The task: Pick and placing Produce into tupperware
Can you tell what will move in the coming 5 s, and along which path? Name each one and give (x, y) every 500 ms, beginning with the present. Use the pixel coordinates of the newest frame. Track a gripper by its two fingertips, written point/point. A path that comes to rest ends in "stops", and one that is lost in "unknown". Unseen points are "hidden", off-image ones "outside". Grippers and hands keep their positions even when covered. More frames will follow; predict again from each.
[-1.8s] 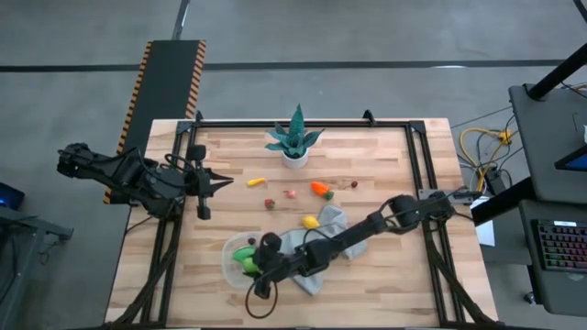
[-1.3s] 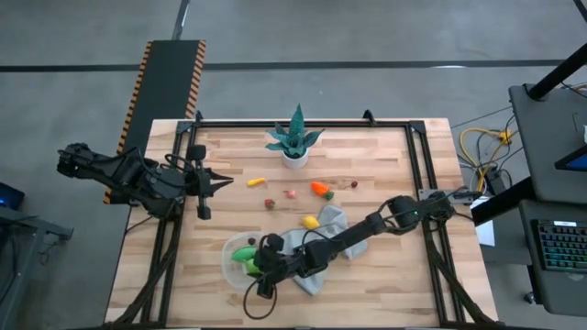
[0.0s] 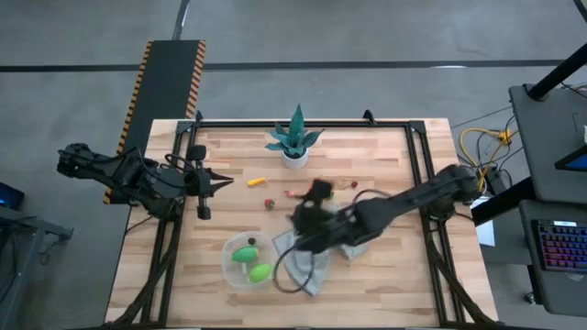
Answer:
robot's right gripper: (290, 211)/(296, 195) (352, 184)/(358, 168) (364, 189)/(373, 172) (350, 180)/(361, 167) (357, 192)/(358, 174) (354, 194)/(353, 177) (354, 197)/(353, 180) (354, 195)/(353, 182) (354, 190)/(354, 188) (356, 188)/(356, 187) (339, 185)/(339, 185)

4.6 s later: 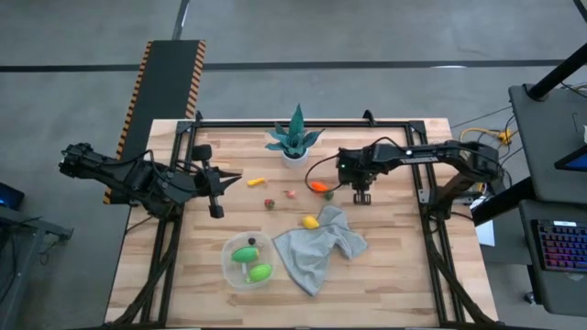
robot's left gripper: (241, 174)/(241, 175) (241, 174)/(241, 175) (258, 186)/(258, 187) (274, 175)/(277, 194) (282, 173)/(286, 193) (289, 179)/(292, 196) (293, 177)/(296, 193) (292, 175)/(295, 191) (293, 181)/(294, 185) stops
robot's right gripper: (355, 186)/(355, 186) (333, 187)/(333, 187) (301, 187)/(301, 187) (296, 187)/(296, 186) (294, 189)/(294, 189) (295, 189)/(295, 189) (295, 189)/(295, 189) (295, 190)/(295, 189) (295, 189)/(295, 189) (295, 189)/(295, 189) (295, 194)/(294, 184)

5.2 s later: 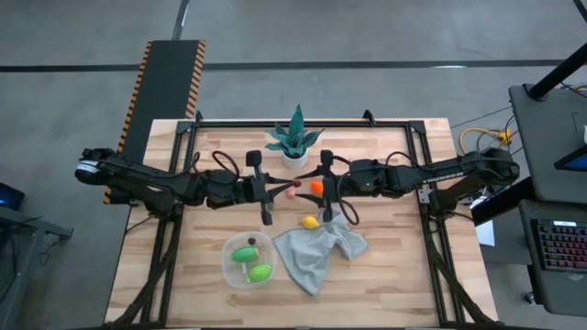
dark red grape: (297, 184) (290, 189) (272, 214) hidden hidden hidden hidden hidden (265, 250) stops
robot's left gripper: (293, 181)/(293, 181) (288, 181)/(288, 181) (270, 210)/(270, 210) (260, 231)/(260, 231) (261, 241)/(261, 241) (266, 245)/(266, 253) (273, 237)/(273, 249) (282, 220)/(282, 234) (279, 195)/(281, 209) (272, 184)/(275, 198) (262, 169)/(266, 182)
robot's right gripper: (295, 192)/(295, 178) (311, 190)/(311, 173) (317, 194)/(317, 178) (317, 195)/(317, 179) (317, 195)/(318, 179) (317, 195)/(318, 179) (318, 196)/(319, 180) (318, 196)/(319, 180) (319, 196)/(319, 179) (325, 194)/(326, 182) (330, 191)/(330, 190)

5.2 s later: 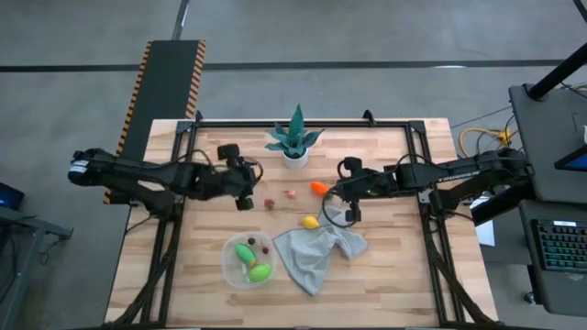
small yellow corn cob: (256, 182) (256, 182) (256, 182) (257, 182) (256, 184) (255, 186) (253, 192) (254, 217) hidden hidden hidden
robot's left gripper: (256, 164)/(260, 176) (252, 162)/(254, 173) (252, 177)/(253, 187) (254, 179)/(255, 188) (253, 182)/(253, 183) (249, 187)/(249, 187) (250, 187)/(250, 187) (254, 228)/(254, 228) (254, 245)/(254, 245) (256, 244)/(255, 248) (266, 223)/(263, 229)

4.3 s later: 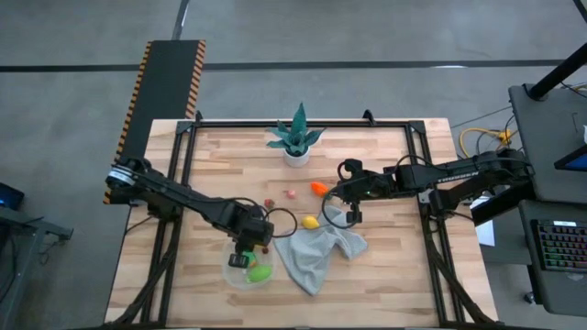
robot's left gripper: (254, 245)/(253, 247) (258, 240)/(256, 246) (272, 202)/(270, 208) (276, 196)/(272, 205) (276, 198)/(271, 208) (278, 198)/(273, 208) (277, 200)/(274, 206) (276, 202)/(273, 208) (275, 202)/(273, 207) stops

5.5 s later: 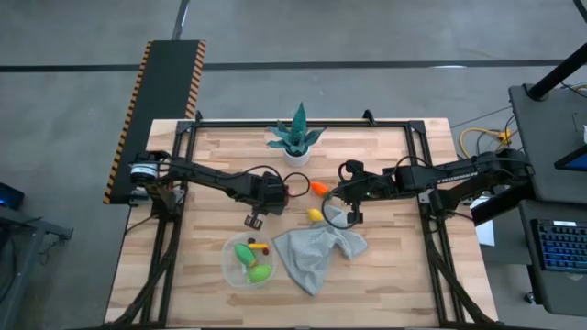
robot's left gripper: (270, 205)/(270, 205) (271, 202)/(271, 202) (272, 206)/(272, 206) (268, 234)/(268, 234) (263, 248)/(263, 248) (261, 245)/(261, 245) (268, 224)/(266, 233) (288, 192)/(287, 201) (291, 182)/(290, 197) (293, 188)/(293, 202) (292, 191)/(292, 202)

